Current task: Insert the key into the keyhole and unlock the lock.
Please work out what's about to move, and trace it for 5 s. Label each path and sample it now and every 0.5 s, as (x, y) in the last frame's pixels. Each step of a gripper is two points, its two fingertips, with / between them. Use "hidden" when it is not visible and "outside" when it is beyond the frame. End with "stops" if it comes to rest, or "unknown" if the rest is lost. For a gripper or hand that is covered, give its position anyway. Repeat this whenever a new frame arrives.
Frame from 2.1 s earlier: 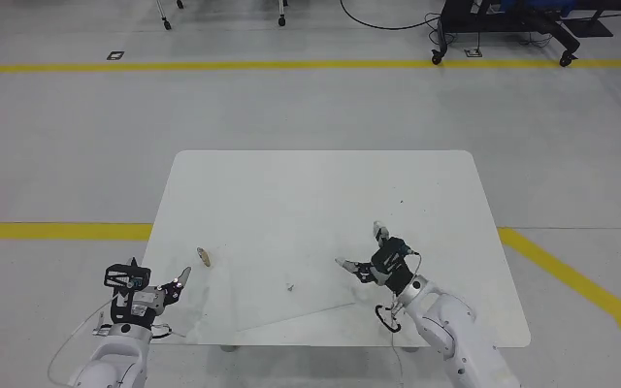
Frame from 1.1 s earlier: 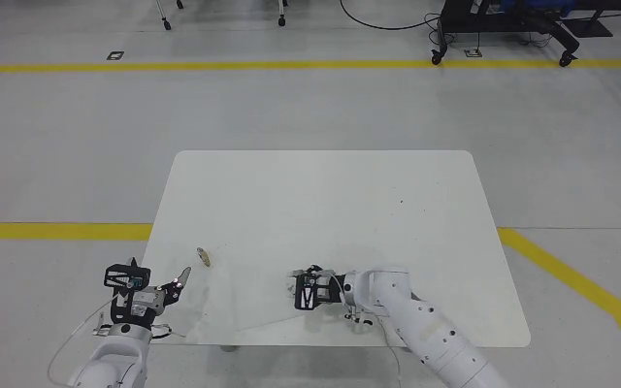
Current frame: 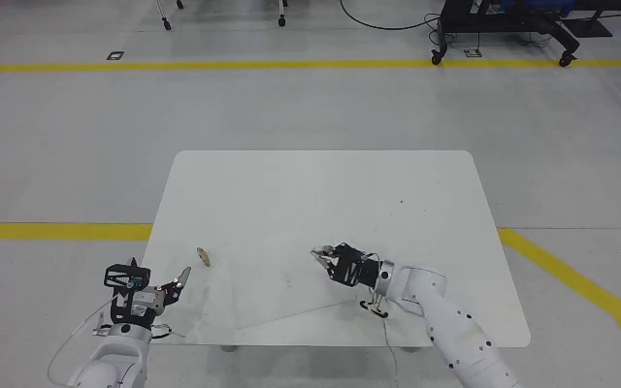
small silver key: (313, 252) (339, 248) (326, 244) (310, 241) (300, 251) (297, 254) (295, 257) (297, 264) (299, 276) stops
robot's left gripper: (129, 263)/(193, 272) (129, 263)/(193, 272) (208, 261)/(245, 288) (283, 276)/(276, 282) (290, 259)/(290, 262) (291, 259)/(292, 260) (289, 259)/(289, 259) (292, 269)/(292, 269) (298, 278)/(298, 278) stops
robot's right gripper: (309, 256)/(309, 256) (338, 250)/(339, 249) (331, 244)/(331, 244) (323, 233)/(323, 233) (300, 251)/(300, 250) (298, 252)/(298, 252) (295, 254)/(295, 254) (304, 270)/(298, 258) (303, 278)/(300, 272) (300, 283)/(299, 282) (301, 281)/(301, 281)

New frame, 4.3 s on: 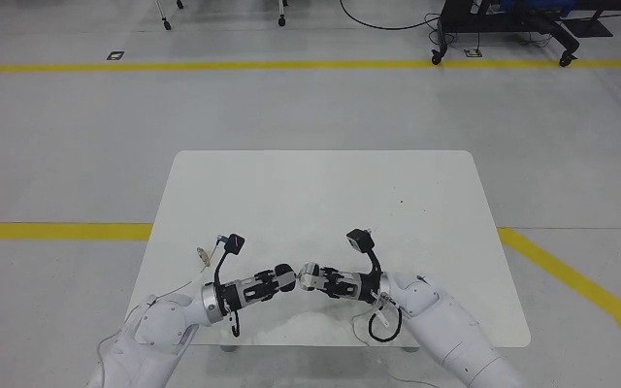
small silver key: (299, 276) (300, 278) (310, 270) (319, 262) (319, 262) (319, 262) (319, 262) (319, 262) (326, 246) (326, 227) (320, 215)
brass padlock: (203, 257) (203, 257) (203, 257) (203, 257) (203, 257) (204, 257) (207, 258) (232, 253) (261, 254) (285, 250) (310, 238)
robot's left gripper: (297, 276)/(297, 277) (297, 277)/(297, 277) (269, 265)/(274, 272) (187, 245)/(229, 271) (152, 260)/(209, 258) (178, 257)/(215, 250) (203, 256)/(204, 256) (225, 252)/(226, 252) (243, 252)/(244, 252) (291, 244)/(291, 244) (309, 236)/(309, 236)
robot's right gripper: (301, 282)/(298, 278) (300, 283)/(300, 283) (309, 273)/(308, 272) (322, 264)/(321, 264) (322, 264)/(321, 264) (322, 264)/(321, 264) (322, 264)/(321, 264) (322, 264)/(321, 264) (322, 264)/(321, 264) (353, 212)/(353, 212) (324, 217)/(323, 217)

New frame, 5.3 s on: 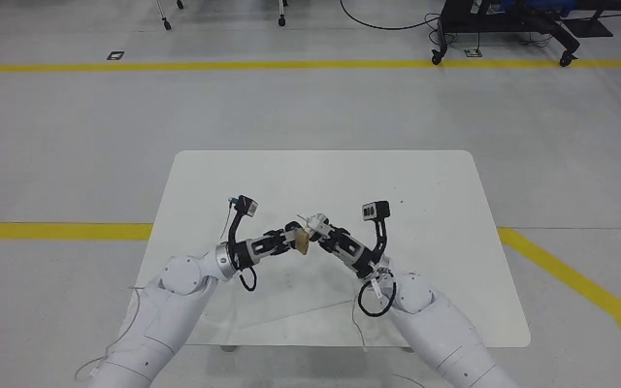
small silver key: (304, 219) (304, 224) (322, 215) (319, 213) (314, 216) (311, 230) (308, 244) (304, 255) (298, 259) stops
brass padlock: (300, 240) (286, 239) (272, 231) (272, 232) (273, 233) (275, 236) (277, 240) (281, 244) (285, 248) stops
robot's left gripper: (306, 233)/(306, 233) (296, 229)/(296, 228) (280, 224)/(280, 223) (280, 224)/(280, 223) (280, 224)/(280, 223) (282, 225)/(282, 225) (288, 234)/(287, 234) (291, 240)/(291, 239) (294, 242)/(294, 241) stops
robot's right gripper: (307, 220)/(307, 220) (307, 226)/(307, 226) (326, 219)/(326, 219) (328, 216)/(328, 216) (305, 233)/(306, 232) (307, 233)/(308, 233) (314, 252)/(314, 252) (302, 261)/(302, 261) stops

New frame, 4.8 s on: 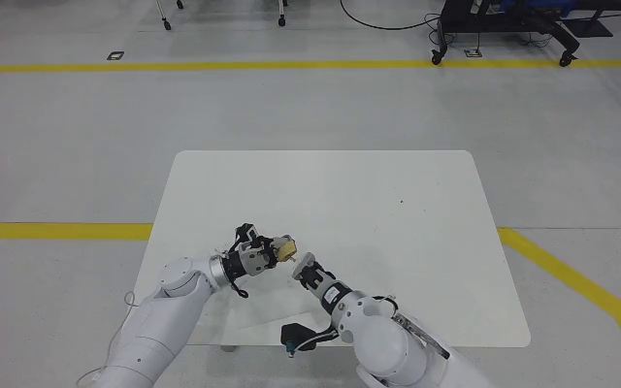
small silver key: (296, 260) (295, 260) (293, 260) (296, 256) (315, 244) (309, 244) (307, 244) (305, 244) (302, 244) (300, 244) (295, 249)
brass padlock: (285, 248) (285, 248) (284, 248) (286, 245) (291, 237) (293, 239) (295, 240) (295, 240) (294, 240) (293, 240) (285, 239)
robot's right gripper: (300, 264)/(299, 263) (302, 259)/(301, 259) (298, 258)/(298, 257) (302, 253)/(302, 253) (323, 244)/(323, 243) (314, 245)/(314, 245) (315, 243)/(314, 242) (312, 242)/(311, 242) (309, 243)/(308, 243) (315, 248)/(301, 236) (329, 271)/(306, 225)

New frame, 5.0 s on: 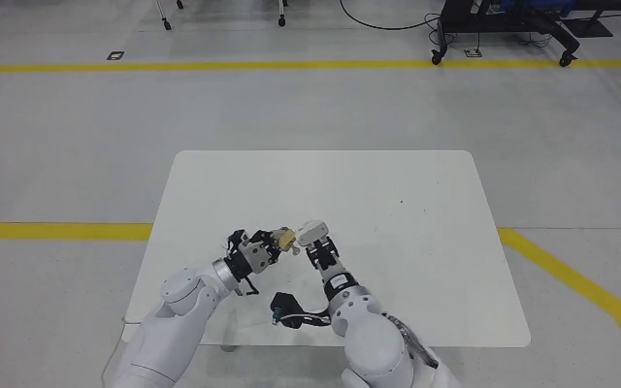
small silver key: (295, 249) (297, 254) (298, 254) (300, 264) (303, 274) (304, 277) (305, 278) (301, 270) (295, 260) (293, 255) (294, 254)
brass padlock: (285, 239) (289, 242) (289, 242) (292, 247) (295, 255) (297, 259) (300, 263) (296, 258) (290, 249) (286, 244) (287, 244)
robot's left gripper: (292, 233)/(292, 232) (296, 236)/(296, 235) (296, 236)/(296, 235) (299, 241)/(299, 240) (302, 248)/(302, 247) (305, 252)/(305, 252) (307, 256)/(307, 256) (306, 255)/(306, 254) (300, 246)/(300, 246) (291, 237)/(291, 236) (291, 236)/(291, 236)
robot's right gripper: (329, 271)/(306, 225) (314, 294)/(309, 240) (295, 323)/(294, 279) (293, 306)/(293, 305) (298, 301)/(298, 300) (301, 296)/(301, 296) (302, 295)/(301, 294) (301, 291)/(301, 290) (305, 321)/(302, 257) (294, 303)/(297, 248) (291, 269)/(293, 255)

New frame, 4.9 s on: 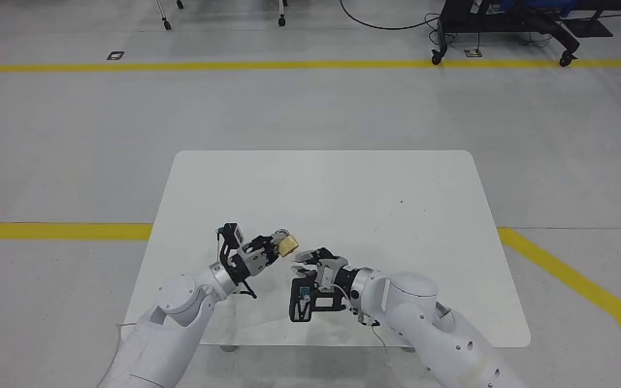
small silver key: (294, 254) (295, 254) (294, 254) (297, 254) (303, 253) (309, 257) (315, 262) (320, 262) (325, 261) (330, 259) (335, 257)
brass padlock: (286, 243) (288, 244) (287, 243) (287, 242) (291, 242) (297, 247) (304, 253) (308, 255) (313, 256) (317, 257) (322, 258)
robot's left gripper: (290, 236)/(290, 235) (291, 237)/(291, 236) (292, 237)/(292, 237) (289, 234)/(289, 234) (290, 234)/(290, 234) (293, 238)/(293, 238) (301, 245)/(301, 245) (304, 249)/(305, 249) (310, 258)/(310, 258) (313, 262)/(313, 262) (305, 268)/(314, 256)
robot's right gripper: (291, 270)/(292, 256) (294, 264)/(295, 252) (289, 259)/(290, 259) (293, 258)/(293, 257) (302, 257)/(303, 256) (305, 281)/(316, 236) (299, 285)/(313, 232) (314, 253)/(318, 242) (310, 264)/(317, 240) (310, 261)/(311, 256) (316, 254)/(317, 252)

